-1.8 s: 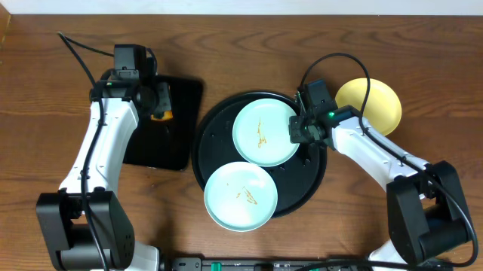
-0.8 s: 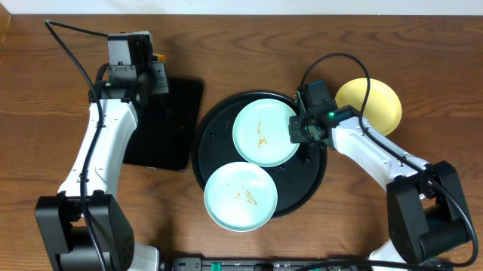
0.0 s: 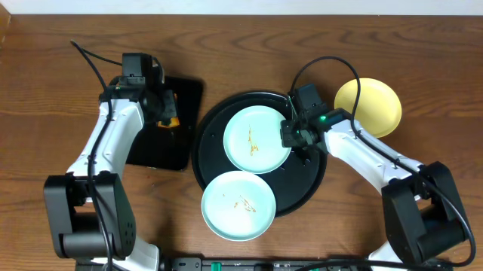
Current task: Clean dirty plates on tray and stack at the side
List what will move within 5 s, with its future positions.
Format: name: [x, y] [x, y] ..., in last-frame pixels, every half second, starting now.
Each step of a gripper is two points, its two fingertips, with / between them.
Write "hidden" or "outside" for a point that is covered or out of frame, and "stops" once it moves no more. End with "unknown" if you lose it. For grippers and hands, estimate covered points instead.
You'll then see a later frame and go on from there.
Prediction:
orange sponge: [168, 111] [217, 115] [262, 139] [253, 140] [250, 131] [254, 133] [245, 129] [228, 121] [200, 115] [170, 112] [169, 116]
pale green plate: [257, 139] [256, 139] [256, 139] [254, 139] [254, 139] [254, 139] [251, 136] [248, 133] [247, 134] [254, 127] [297, 107]
pale green plate: [239, 205] [239, 204] [239, 204] [239, 204] [239, 204] [240, 204] [243, 205] [247, 205] [249, 204] [248, 201] [243, 200]
robot's left gripper: [164, 109]/[166, 109] [217, 112]/[218, 111] [259, 137]/[260, 137] [245, 136]/[246, 136] [247, 130]/[248, 129] [260, 137]/[261, 137] [230, 121]/[232, 121] [229, 111]/[231, 111] [187, 111]/[189, 111] [161, 110]/[163, 109] [163, 119]/[165, 118]
robot's right gripper: [290, 134]/[290, 134] [288, 134]/[288, 134] [288, 134]/[288, 134] [289, 135]/[289, 135] [289, 135]/[289, 135] [289, 136]/[289, 136] [289, 136]/[289, 136] [278, 130]/[289, 130] [276, 133]/[282, 133] [281, 127]/[281, 127] [328, 89]/[328, 89]

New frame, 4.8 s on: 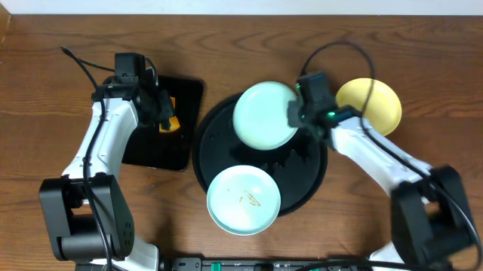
pale green plate: [266, 116] [342, 93] [412, 72] [413, 77] [412, 77] [395, 90] [380, 100] [375, 103] [370, 106] stops
pale green plate: [243, 200] [243, 200] [243, 200] [243, 200] [243, 200] [243, 200] [243, 200] [243, 200] [243, 200] [244, 203] [240, 168]
robot's right gripper: [303, 104]/[303, 104] [381, 72]/[381, 72] [443, 76]/[443, 76] [442, 83]/[442, 83] [442, 83]/[442, 83] [435, 93]/[435, 93] [404, 101]/[420, 107] [332, 113]/[349, 113] [271, 167]/[287, 161] [275, 191]/[275, 191] [266, 149]/[266, 149]

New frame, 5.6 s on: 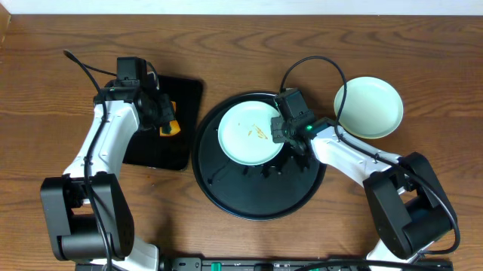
orange sponge: [170, 119] [170, 120] [170, 123] [166, 115] [168, 123] [164, 116] [162, 107] [153, 83] [140, 56] [138, 53] [137, 53]
robot's left gripper: [163, 118]/[164, 117] [164, 121]/[165, 121] [167, 124]/[168, 124] [158, 109]/[159, 109] [163, 122]/[164, 122] [159, 115]/[160, 115] [156, 110]/[158, 109] [147, 79]/[148, 79] [131, 54]/[133, 54] stops

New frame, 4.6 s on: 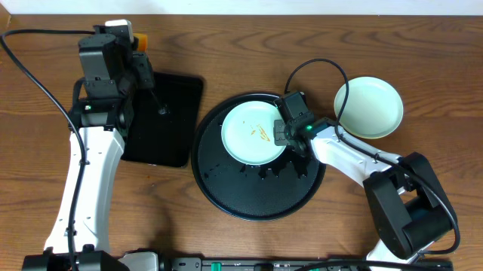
orange sponge: [137, 53] [137, 53] [137, 53] [147, 80] [158, 114] [159, 113] [200, 118] [250, 123] [258, 130] [266, 136] [259, 136]
robot's left gripper: [131, 56]/[133, 56] [131, 57]/[133, 56] [131, 57]/[133, 56] [135, 66]/[136, 66] [152, 111]/[154, 110] [153, 110]/[154, 110] [190, 107]/[191, 106] [245, 120]/[246, 120] [268, 133]/[269, 133] [264, 134]/[265, 133] [256, 135]/[257, 135]

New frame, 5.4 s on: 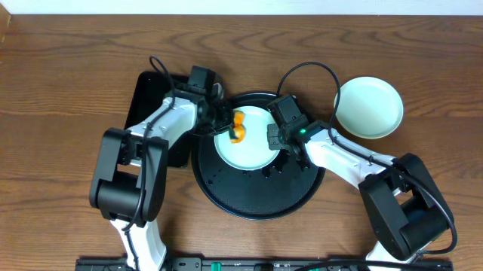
orange sponge: [237, 126] [220, 111] [196, 116] [172, 120] [159, 123] [170, 121] [171, 122] [165, 123] [158, 124] [169, 122] [172, 121]
robot's left gripper: [229, 126]/[230, 126] [213, 109]/[215, 109] [176, 101]/[177, 100] [161, 117]/[162, 117] [150, 123]/[151, 123] [167, 120]/[168, 120] [166, 121]/[167, 121] [152, 124]/[155, 123] [149, 124]/[151, 124] [165, 122]/[176, 121] [165, 122]/[175, 121]

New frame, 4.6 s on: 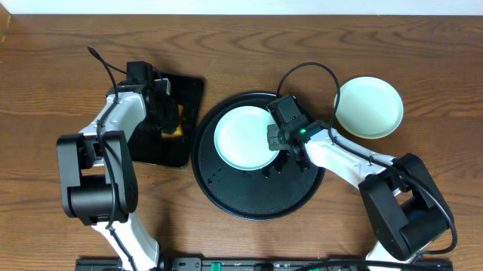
pale green plate: [248, 138] [248, 138] [247, 138] [247, 137] [251, 127] [264, 116] [266, 105] [265, 94] [274, 91] [317, 87] [377, 82]
robot's right gripper: [280, 133]/[281, 133] [280, 134]/[282, 134] [280, 135]/[282, 135] [278, 132]/[278, 132] [281, 106]/[281, 106] [290, 94]/[290, 94] [280, 81]/[280, 81] [282, 78]/[282, 78] [292, 78]/[292, 78] [353, 80]/[353, 80] [414, 95]/[414, 95]

